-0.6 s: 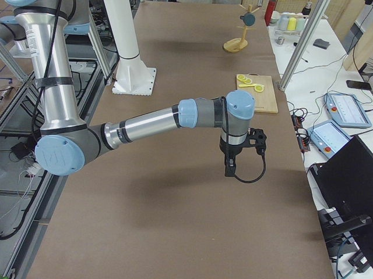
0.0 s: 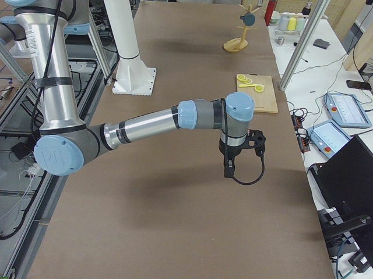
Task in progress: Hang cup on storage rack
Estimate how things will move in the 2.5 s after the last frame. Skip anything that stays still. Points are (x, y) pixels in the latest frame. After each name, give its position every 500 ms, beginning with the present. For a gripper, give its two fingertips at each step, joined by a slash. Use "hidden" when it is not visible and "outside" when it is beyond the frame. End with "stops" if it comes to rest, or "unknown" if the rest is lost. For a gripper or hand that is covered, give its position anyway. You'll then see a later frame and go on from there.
robot's left gripper: outside outside/(209, 1) outside/(207, 3) outside outside outside
robot's right gripper: (226, 155)/(227, 176) (225, 154)/(225, 174) (220, 162)/(220, 183) stops

